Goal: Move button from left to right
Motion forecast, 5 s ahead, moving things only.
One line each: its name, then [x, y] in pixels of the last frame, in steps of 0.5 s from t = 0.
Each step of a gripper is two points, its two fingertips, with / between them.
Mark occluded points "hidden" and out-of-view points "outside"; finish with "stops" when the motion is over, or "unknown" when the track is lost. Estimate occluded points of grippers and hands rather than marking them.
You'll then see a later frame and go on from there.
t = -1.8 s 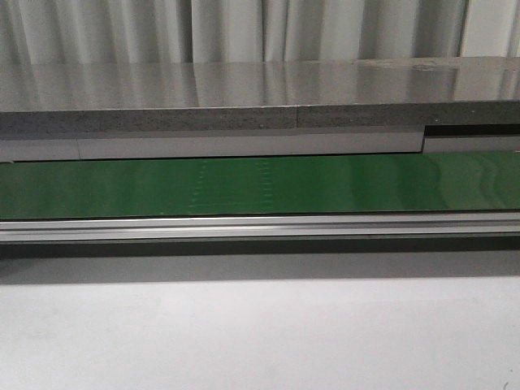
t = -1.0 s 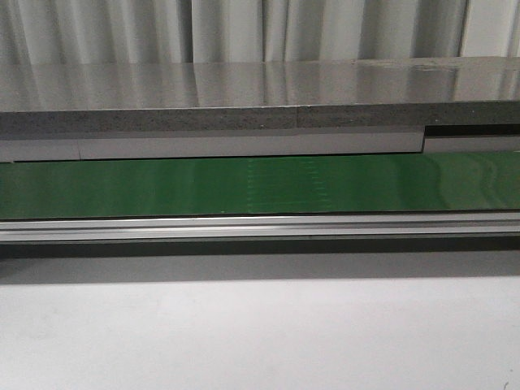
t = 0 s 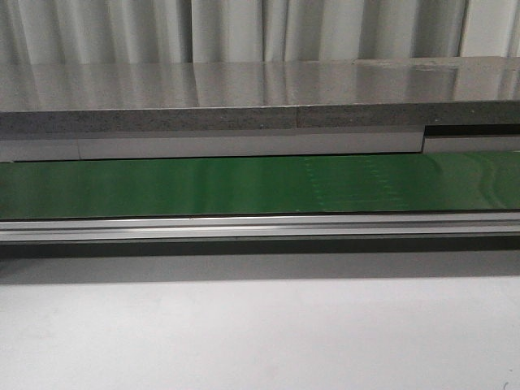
black push button with yellow cap: hidden hidden [5, 171] [14, 177] [31, 182] [64, 184] [106, 183] [145, 182] [183, 181] [223, 180] [263, 179]

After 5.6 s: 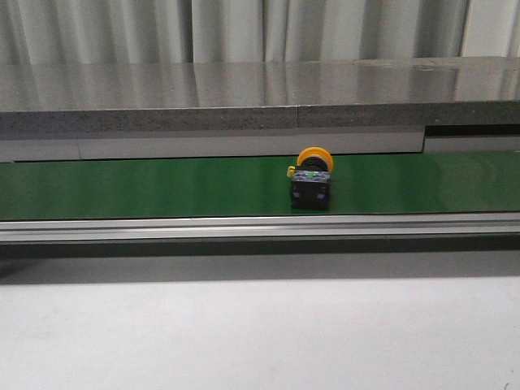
black push button with yellow cap: [311, 179] [348, 177] [386, 176] [427, 176] [458, 175] [473, 174] [467, 173] [470, 144] hidden hidden hidden
robot's right gripper: outside outside outside [456, 114]/[515, 121] [437, 154]/[492, 158] [445, 167]/[481, 168] [447, 168]/[481, 169] [480, 111]/[516, 109] outside outside outside

